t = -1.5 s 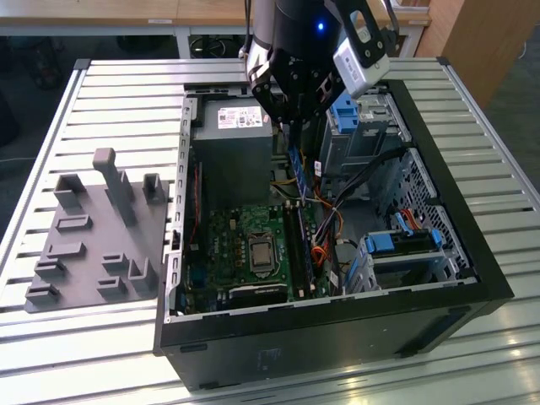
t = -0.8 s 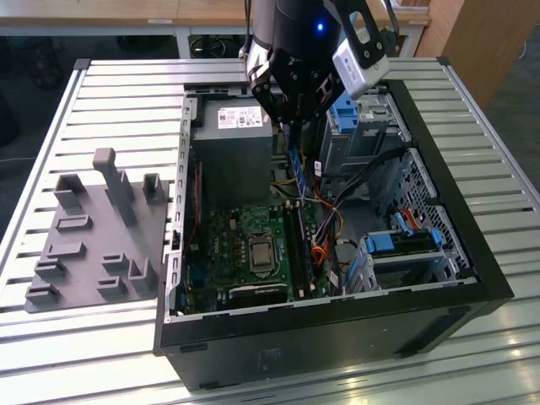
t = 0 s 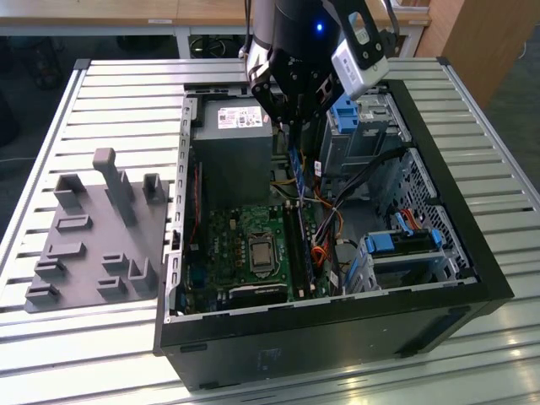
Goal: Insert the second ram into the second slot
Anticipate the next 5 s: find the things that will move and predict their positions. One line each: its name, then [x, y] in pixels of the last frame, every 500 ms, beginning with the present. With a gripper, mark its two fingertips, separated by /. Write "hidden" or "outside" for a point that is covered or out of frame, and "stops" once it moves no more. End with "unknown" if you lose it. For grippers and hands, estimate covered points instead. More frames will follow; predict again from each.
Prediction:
blue RAM stick: [296, 164] [296, 164] [296, 164] [296, 164] [295, 165] [295, 167] [295, 169] [295, 171] [295, 173] [294, 176] [294, 178]
gripper: [290, 171]/[287, 171] [290, 171]/[287, 171] [290, 171]/[287, 171] [290, 171]/[287, 171] [290, 171]/[287, 171] [290, 171]/[287, 171] [290, 173]/[287, 173] [289, 175]/[286, 175] [289, 179]/[286, 179] [289, 182]/[286, 182] [289, 184]/[286, 184]

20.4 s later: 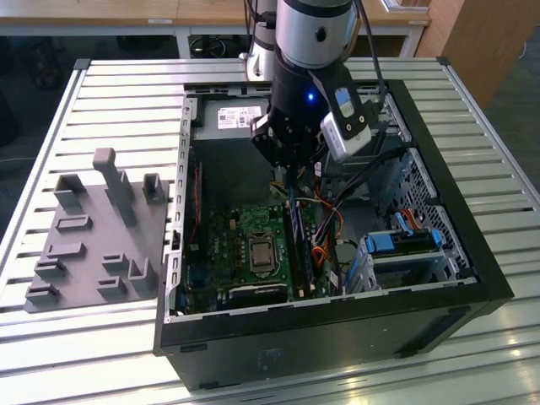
blue RAM stick: [293, 206] [293, 208] [292, 209] [292, 211] [292, 213] [292, 214] [292, 215] [292, 217] [291, 218] stops
gripper: [286, 207]/[284, 207] [286, 208]/[284, 208] [286, 210]/[283, 210] [286, 211]/[283, 211] [285, 213]/[283, 213] [285, 214]/[283, 214] [285, 215]/[282, 215] [285, 216]/[282, 216] [285, 218]/[282, 218] [284, 220]/[282, 220] [284, 222]/[281, 222]

